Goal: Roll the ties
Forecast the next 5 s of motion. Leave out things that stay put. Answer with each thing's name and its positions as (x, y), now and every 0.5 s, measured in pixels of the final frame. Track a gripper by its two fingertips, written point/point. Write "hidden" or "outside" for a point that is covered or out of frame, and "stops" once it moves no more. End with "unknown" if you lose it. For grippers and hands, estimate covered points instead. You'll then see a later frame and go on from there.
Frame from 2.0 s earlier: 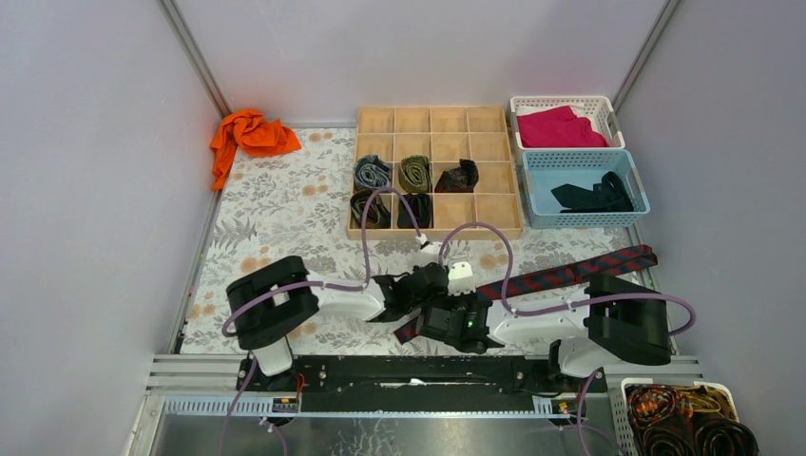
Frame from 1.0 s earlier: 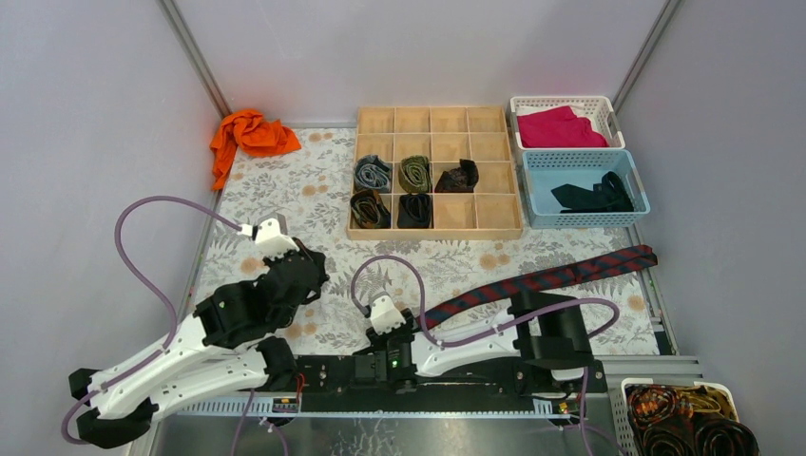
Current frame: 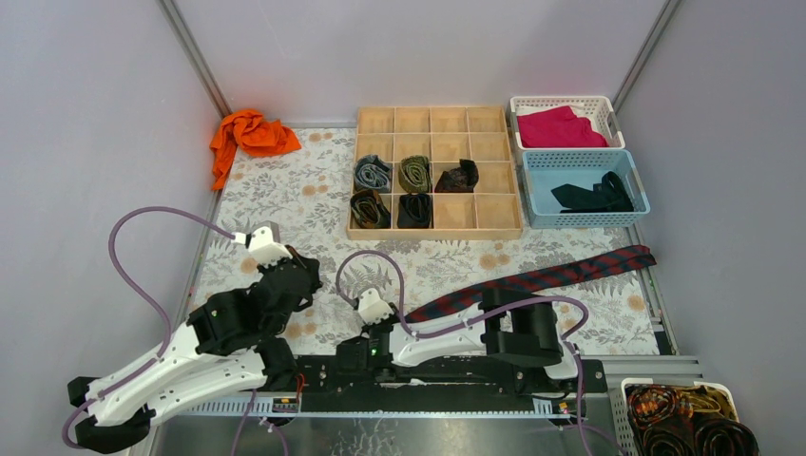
robot's left gripper: (317, 260)/(317, 260) (318, 262)/(318, 262) (326, 261)/(326, 261) (344, 258)/(344, 258) (361, 258)/(361, 258) (374, 259)/(374, 259) (378, 268)/(378, 268) (353, 254)/(353, 254) (334, 260)/(334, 260) (315, 257)/(315, 257) (312, 258)/(312, 258)
robot's right gripper: (399, 325)/(407, 320) (396, 322)/(400, 320) (404, 308)/(407, 306) (419, 303)/(422, 302) (431, 304)/(440, 301) (438, 301)/(442, 300) (435, 297)/(442, 294) (423, 296)/(432, 291) (396, 322)/(410, 311) (387, 325)/(398, 318) (392, 316)/(393, 315)

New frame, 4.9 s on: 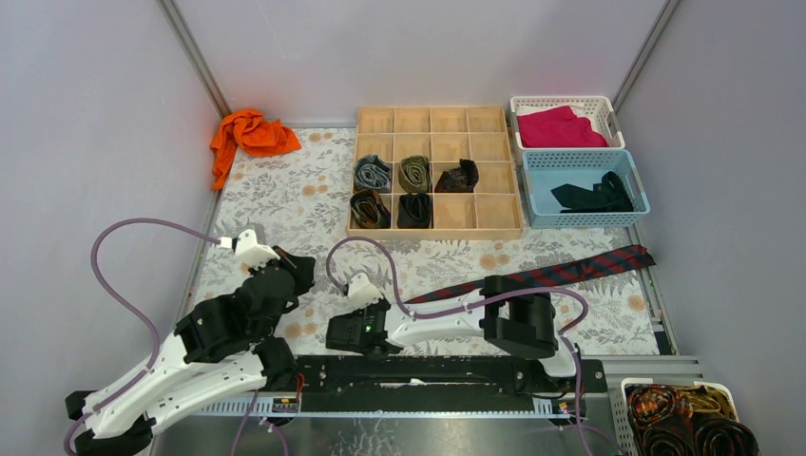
red and navy striped tie: (526, 278) (530, 277) (536, 275) (539, 275) stops
robot's left gripper: (312, 258)/(312, 258) (315, 258)/(315, 258) (338, 254)/(338, 254) (396, 257)/(396, 257) (414, 258)/(414, 258) (429, 263)/(429, 263) (436, 265)/(436, 265) stops
robot's right gripper: (393, 316)/(393, 316) (394, 297)/(394, 297) (428, 289)/(428, 289) (448, 292)/(448, 292) (462, 293)/(470, 290) (459, 287)/(469, 284) (455, 283)/(463, 281) (460, 322)/(460, 322) (440, 308)/(440, 308) (436, 295)/(436, 295) (442, 297)/(442, 297)

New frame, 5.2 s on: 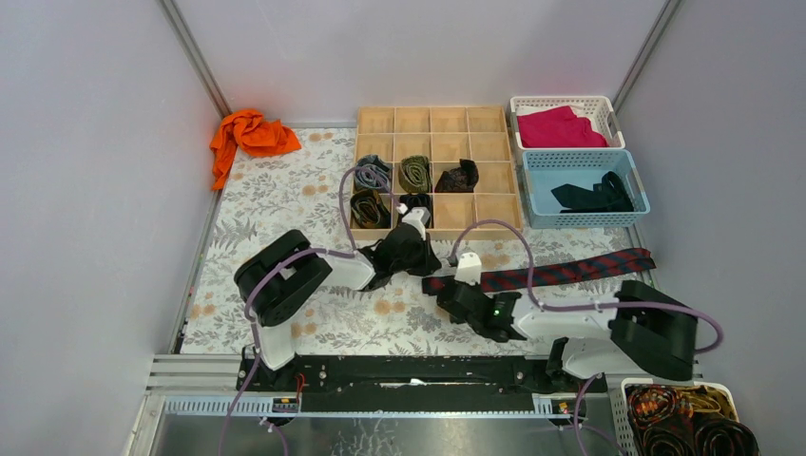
red and navy striped tie: (543, 275) (543, 275) (543, 275) (543, 275) (543, 275) (543, 275) (543, 275) (543, 275) (530, 280) (507, 289) (508, 295)
robot's left gripper: (438, 260)/(438, 260) (441, 258)/(441, 258) (438, 270)/(438, 270) (410, 262)/(410, 262) (354, 233)/(354, 233) (340, 253)/(340, 253) (338, 254)/(338, 254) (337, 254)/(337, 254) (332, 254)/(332, 254) (338, 256)/(338, 256) (359, 258)/(359, 258)
robot's right gripper: (452, 303)/(452, 303) (454, 296)/(454, 296) (453, 290)/(453, 290) (458, 301)/(458, 301) (416, 296)/(439, 286) (416, 296)/(439, 285) (426, 283)/(447, 276) (430, 276)/(436, 275) (404, 292)/(407, 291) (381, 308)/(383, 308) (403, 325)/(405, 325)

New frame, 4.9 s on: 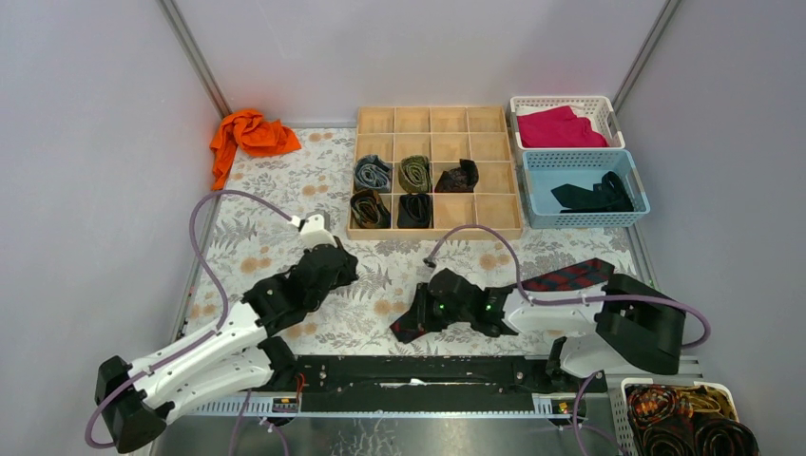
robot's left gripper: (357, 258)/(357, 258) (373, 262)/(373, 262) (384, 259)/(384, 259) (394, 264)/(394, 264) (404, 271)/(404, 271) (409, 280)/(409, 280) (419, 282)/(419, 282) (416, 294)/(416, 294) (419, 299)/(419, 299) (396, 279)/(396, 279) (347, 248)/(347, 248)
robot's right gripper: (401, 325)/(403, 326) (407, 320)/(409, 321) (422, 322)/(424, 323) (431, 319)/(438, 321) (433, 316)/(444, 316) (431, 318)/(447, 314) (443, 337)/(443, 337) (429, 337)/(429, 337) (423, 330)/(423, 330) (441, 332)/(442, 332) (392, 333)/(422, 316)

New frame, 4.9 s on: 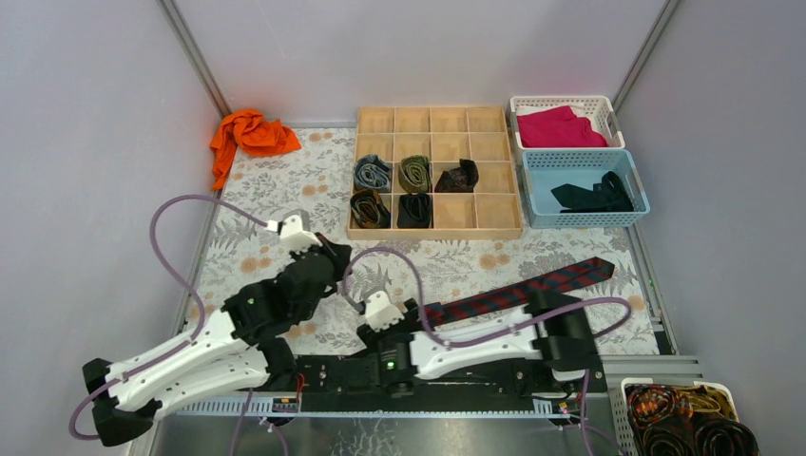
red and navy striped tie: (511, 293) (511, 293) (509, 293) (505, 294) (496, 297) (488, 299) stops
robot's left gripper: (350, 246)/(350, 246) (340, 258)/(340, 258) (339, 259)/(339, 259) (338, 259)/(338, 259) (326, 253)/(326, 253) (321, 248)/(321, 248) (342, 246)/(342, 246) (365, 247)/(365, 247) (372, 247)/(372, 247) (377, 249)/(377, 249) (385, 251)/(385, 251)
robot's right gripper: (392, 333)/(422, 317) (402, 317)/(424, 302) (402, 325)/(422, 311) (416, 318)/(428, 311) (414, 314)/(418, 312) (382, 319)/(386, 318) (396, 328)/(399, 328) (410, 334)/(413, 334) (414, 330)/(416, 331) (422, 325)/(425, 326) (434, 326)/(442, 329)

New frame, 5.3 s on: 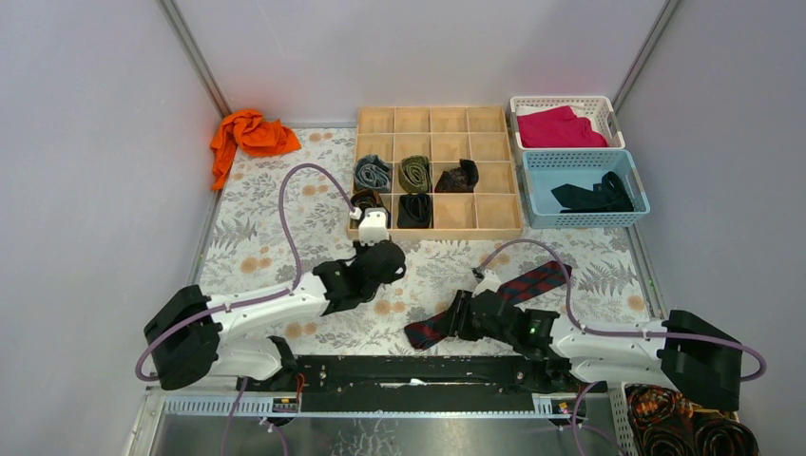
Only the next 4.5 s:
robot's left gripper: (389, 255)/(389, 255) (398, 276)/(398, 276) (406, 287)/(406, 287) (418, 293)/(418, 293) (426, 305)/(426, 305) (422, 302)/(422, 302) (368, 257)/(368, 257) (321, 257)/(321, 257) stops
robot's right gripper: (434, 324)/(444, 325) (434, 320)/(452, 318) (449, 327)/(451, 326) (436, 353)/(436, 353) (430, 343)/(430, 343) (425, 335)/(425, 335) (410, 345)/(430, 335) (401, 334)/(425, 317) (406, 330)/(425, 316) (412, 331)/(428, 319)

